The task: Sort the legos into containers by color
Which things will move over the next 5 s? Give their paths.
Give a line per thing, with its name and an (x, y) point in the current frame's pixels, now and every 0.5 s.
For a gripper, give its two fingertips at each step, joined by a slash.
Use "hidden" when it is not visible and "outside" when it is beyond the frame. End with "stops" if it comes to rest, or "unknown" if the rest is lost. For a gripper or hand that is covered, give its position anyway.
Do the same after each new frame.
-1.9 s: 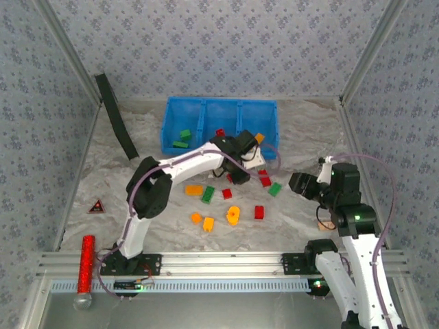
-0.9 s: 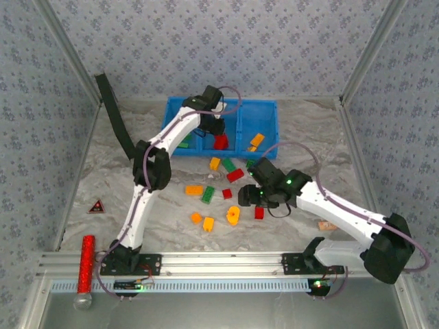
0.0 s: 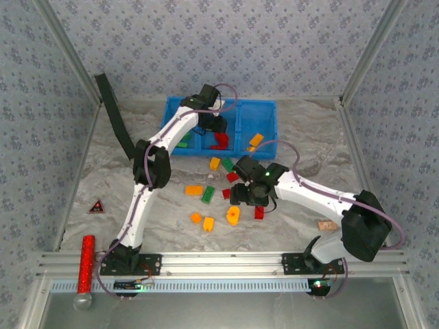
yellow rounded lego: (233, 215) (234, 216) (235, 216) (240, 203) (252, 169) (261, 142) (261, 144) stops
robot's left gripper: (214, 129)/(222, 130) (215, 114)/(226, 116) (208, 108)/(220, 111) (183, 144)/(197, 147) (169, 180)/(184, 182) (180, 198)/(195, 200) (191, 202)/(205, 205) (200, 199)/(214, 201) (204, 200)/(214, 202) (209, 196)/(215, 198) (205, 171)/(212, 172)
robot's right gripper: (235, 201)/(253, 202) (229, 207)/(247, 208) (227, 214)/(242, 214) (234, 215)/(244, 214) (255, 156)/(265, 156) (256, 138)/(265, 137) (255, 142)/(264, 141) (252, 140)/(266, 138) (256, 133)/(270, 131) (263, 160)/(278, 158) (253, 192)/(267, 190)

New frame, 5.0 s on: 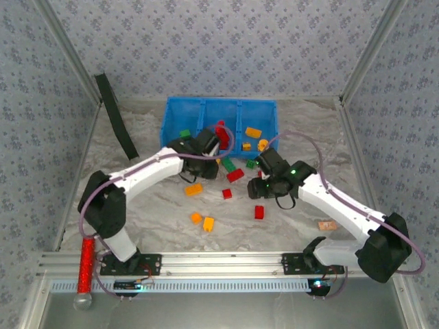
yellow lego brick: (209, 224) (209, 224) (209, 224) (209, 224) (209, 224) (209, 224) (213, 223) hidden hidden hidden (253, 140)
robot's left gripper: (206, 172)/(212, 173) (186, 136)/(192, 136) (182, 140)/(188, 140) (182, 139)/(190, 139) (178, 125)/(190, 125) (171, 120)/(185, 120) (165, 129)/(180, 130) (148, 141)/(167, 142) (144, 170)/(162, 169) (152, 191)/(169, 189) (168, 195)/(186, 194)
robot's right gripper: (253, 192)/(268, 190) (232, 196)/(247, 195) (217, 200)/(233, 198) (208, 209)/(226, 206) (202, 224)/(220, 220) (205, 227)/(220, 223) (214, 224)/(221, 222) (255, 176)/(263, 175) (258, 142)/(266, 141) (261, 136)/(268, 135) (257, 139)/(267, 138)

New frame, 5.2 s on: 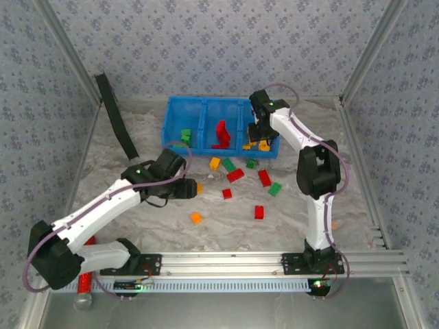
small red square lego: (227, 194) (227, 194) (227, 194) (227, 194) (228, 195) hidden hidden hidden (212, 137) stops
robot's left gripper: (176, 191)/(193, 191) (203, 188)/(219, 189) (217, 192)/(232, 192) (222, 191)/(236, 191) (225, 193)/(231, 193) (219, 172)/(226, 172) (217, 130)/(223, 129) (213, 134)/(222, 133) (211, 129)/(222, 128) (178, 110)/(199, 110) (134, 128)/(164, 129)
robot's right gripper: (256, 139)/(266, 137) (263, 146)/(276, 145) (277, 173)/(294, 174) (279, 183)/(296, 185) (280, 182)/(297, 184) (280, 181)/(296, 183) (278, 186)/(294, 189) (268, 198)/(283, 200) (251, 204)/(268, 202) (205, 221)/(220, 208) (190, 225)/(204, 211)

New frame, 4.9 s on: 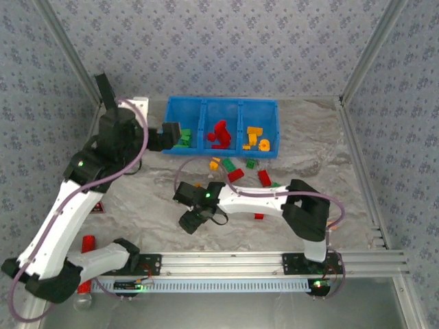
robot's left gripper: (146, 123)/(175, 125) (116, 132)/(148, 136) (118, 138)/(150, 140) (139, 142)/(168, 147) (156, 158)/(182, 162) (175, 172)/(199, 178) (188, 172)/(211, 179) (220, 181)/(241, 189) (240, 201)/(261, 209) (246, 208)/(265, 216) (253, 212)/(261, 216)
robot's right gripper: (189, 225)/(203, 210) (193, 224)/(204, 213) (202, 218)/(207, 213) (242, 183)/(249, 181) (262, 147)/(269, 145) (257, 139)/(264, 138) (255, 143)/(265, 140) (256, 137)/(267, 135) (264, 139)/(278, 137) (276, 144)/(290, 145) (279, 149)/(294, 151)

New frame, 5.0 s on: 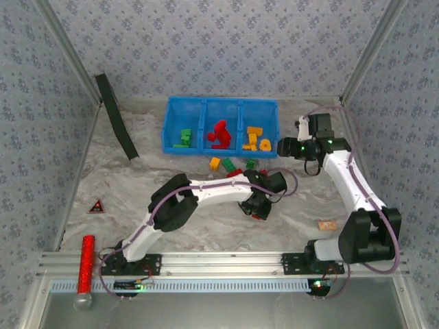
red lego brick: (258, 214) (246, 202) hidden hidden hidden hidden (223, 138) stops
robot's left gripper: (253, 212)/(261, 215) (241, 198)/(249, 200) (229, 137)/(237, 138) (223, 135)/(230, 136) (216, 143)/(229, 146) (223, 139)/(236, 144) (258, 178)/(270, 186) (266, 184)/(279, 191) (268, 190)/(280, 197) (273, 188)/(285, 194) (270, 187)/(282, 194)
robot's right gripper: (280, 149)/(295, 151) (285, 161)/(300, 164) (283, 179)/(298, 185) (280, 190)/(295, 197) (275, 191)/(290, 198) (274, 185)/(289, 191) (302, 181)/(317, 191) (305, 183)/(320, 194) (307, 180)/(323, 191) stops

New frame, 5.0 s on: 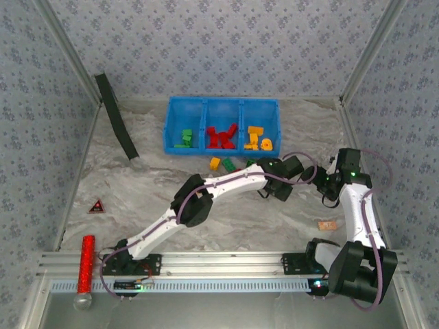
robot's left gripper: (270, 187)/(282, 194) (272, 188)/(285, 194) (268, 183)/(283, 187) (271, 179)/(282, 181) (258, 181)/(269, 183) (216, 136)/(228, 136) (184, 128)/(195, 127) (181, 135)/(192, 134) (180, 136)/(192, 134) (177, 133)/(192, 130) (167, 113)/(183, 108)
robot's right gripper: (306, 178)/(321, 189) (305, 178)/(320, 189) (303, 176)/(318, 187) (302, 176)/(317, 187) (302, 176)/(317, 187) (279, 176)/(295, 182) (229, 183)/(240, 168) (205, 197)/(202, 176) (199, 198)/(194, 178) (197, 199)/(192, 179) (195, 198)/(190, 181)

